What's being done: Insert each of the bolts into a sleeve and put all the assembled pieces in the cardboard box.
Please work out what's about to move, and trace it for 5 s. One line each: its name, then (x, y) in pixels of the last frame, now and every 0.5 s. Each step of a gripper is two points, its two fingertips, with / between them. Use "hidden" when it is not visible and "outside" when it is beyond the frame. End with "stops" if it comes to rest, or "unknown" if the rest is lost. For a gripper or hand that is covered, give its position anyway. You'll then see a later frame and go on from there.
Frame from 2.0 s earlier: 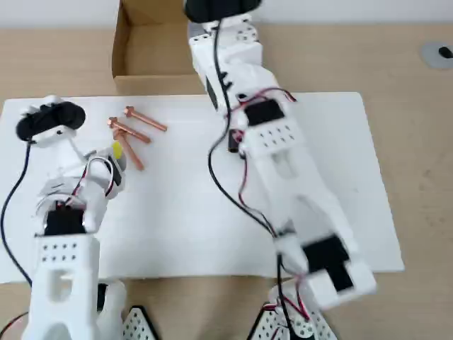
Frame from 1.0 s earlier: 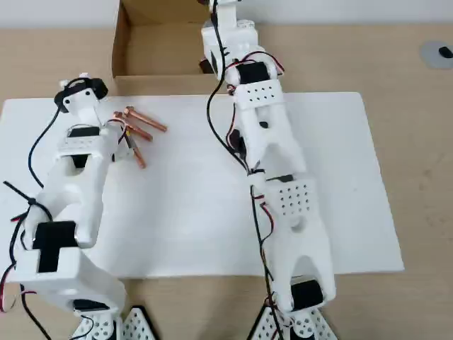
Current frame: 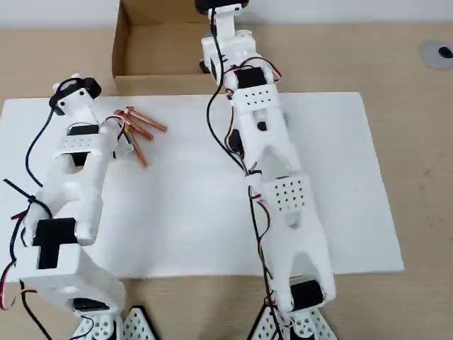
right gripper: (212, 52)/(227, 49) (212, 58)/(227, 55) (212, 65)/(227, 60) (213, 68)/(228, 62) (214, 70)/(230, 63) (216, 75)/(238, 67) (230, 98)/(253, 92) (243, 122)/(268, 117) (253, 143)/(279, 139) (251, 150)/(275, 144) (251, 150)/(275, 144)

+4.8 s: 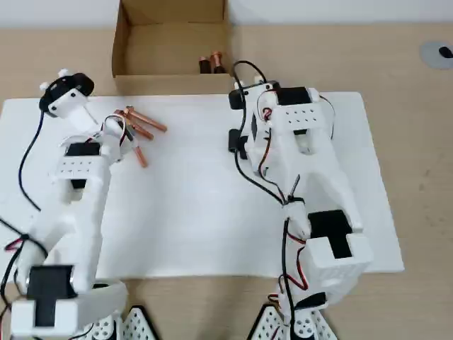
copper bolt: (135, 147) (135, 147) (130, 149) (131, 149) (131, 149) (114, 153) (108, 143) stops
black sleeve: (234, 140) (234, 140) (234, 140) (234, 140) (234, 140) (234, 140) (233, 140) (227, 140) stops
black sleeve: (244, 147) (244, 147) (244, 147) (244, 147) (244, 147) (244, 147) (245, 147) (252, 149) (257, 152) hidden hidden
left gripper: (115, 137)/(127, 125) (123, 144)/(138, 133) (120, 147)/(134, 136) (120, 147)/(134, 138) (122, 147)/(130, 140) (103, 145)/(112, 139) (93, 135)/(102, 127) stops
right gripper: (251, 150)/(275, 144) (251, 150)/(275, 144) (251, 150)/(275, 144) (251, 150)/(275, 144) (251, 149)/(275, 142) (248, 146)/(273, 139) (239, 137)/(264, 130) (244, 138)/(269, 132) (253, 139)/(277, 131) (259, 140)/(277, 131) (262, 134)/(274, 124)

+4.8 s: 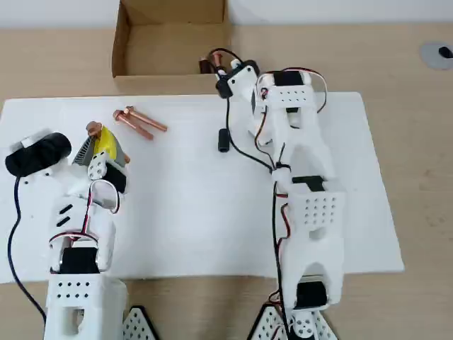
copper bolt: (108, 142) (108, 142) (124, 143) (145, 143) (133, 164) (121, 184) (127, 168) (136, 141) (147, 137) (151, 140) (159, 149)
black sleeve: hidden hidden hidden (247, 130) (226, 143) (205, 156) (188, 161) (173, 164) (169, 164) (170, 164) hidden
left gripper: (93, 135)/(103, 126) (93, 134)/(103, 126) (113, 136)/(124, 130) (137, 139)/(150, 135) (120, 157)/(137, 153) (104, 175)/(124, 170) (108, 159)/(128, 153) (118, 136)/(137, 128) (130, 130)/(147, 122) (134, 131)/(151, 125) (143, 139)/(160, 136)
right gripper: (265, 141)/(277, 132) (259, 123)/(271, 113) (251, 128)/(264, 117) (242, 137)/(258, 127) (220, 149)/(235, 139) (198, 161)/(213, 152) (182, 166)/(196, 156) (166, 170)/(180, 158) stops

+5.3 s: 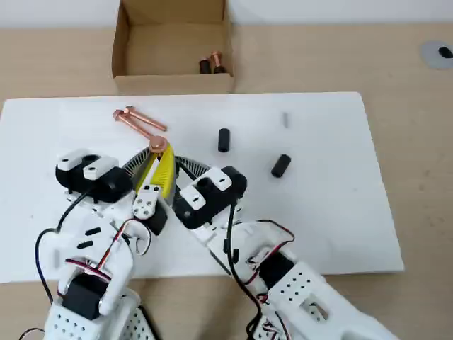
copper bolt: (165, 157) (168, 165) (171, 170) (170, 169) (184, 151) (199, 91) (210, 55) hidden hidden hidden (180, 73)
black sleeve: hidden hidden (171, 172) (171, 171) (186, 153) (200, 93) hidden hidden hidden hidden (182, 74)
left gripper: (151, 147)/(168, 144) (153, 160)/(177, 161) (153, 166)/(178, 169) (149, 166)/(172, 170) (118, 169)/(142, 169) (78, 173)/(96, 164) (76, 182)/(91, 170) (77, 183)/(93, 172) stops
right gripper: (166, 170)/(178, 158) (165, 174)/(178, 163) (164, 176)/(177, 164) (164, 175)/(177, 162) (178, 156)/(192, 145) (193, 98)/(207, 88) (200, 58)/(215, 52) (204, 58)/(219, 53) (208, 64)/(223, 59) (210, 65)/(231, 60) (218, 67)/(245, 62)

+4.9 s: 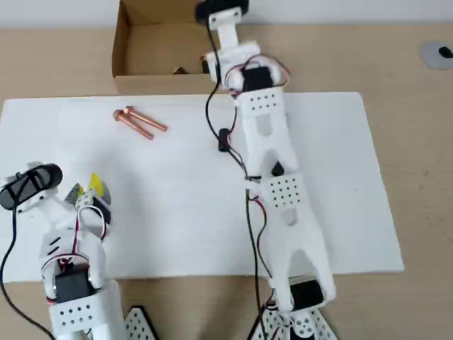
left gripper: (79, 183)/(94, 173) (78, 188)/(93, 178) (73, 179)/(90, 167) (82, 180)/(103, 155) (86, 182)/(107, 157) (88, 183)/(109, 162) stops
right gripper: (211, 67)/(237, 62) (246, 70)/(275, 66) (279, 113)/(308, 111) (306, 145)/(334, 147) (298, 150)/(324, 157) (282, 151)/(306, 160) (272, 155)/(296, 165) (261, 159)/(285, 168) (264, 157)/(287, 166) (268, 155)/(291, 165) (269, 156)/(292, 165)

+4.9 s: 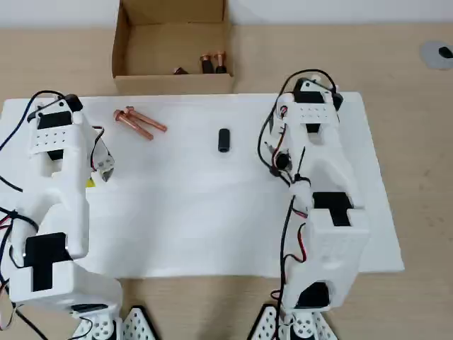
black sleeve: (280, 165) (276, 163) (276, 162) (276, 162) (275, 161) (275, 163) (274, 161) (274, 154) (273, 142) hidden hidden
left gripper: (88, 186)/(109, 164) (88, 186)/(109, 164) (88, 186)/(109, 166) (88, 187)/(108, 168) (88, 187)/(108, 169) (88, 188)/(108, 170) (88, 188)/(108, 170) (88, 183)/(107, 165) (85, 170)/(104, 151) (94, 144)/(110, 125) (114, 134)/(127, 115)
right gripper: (270, 156)/(292, 166) (267, 156)/(289, 164) (265, 156)/(288, 164) (264, 156)/(286, 163) (263, 157)/(285, 163) (263, 158)/(285, 164) (264, 157)/(283, 162) (265, 152)/(282, 154) (265, 141)/(282, 142) (263, 122)/(279, 118) (253, 115)/(268, 109)

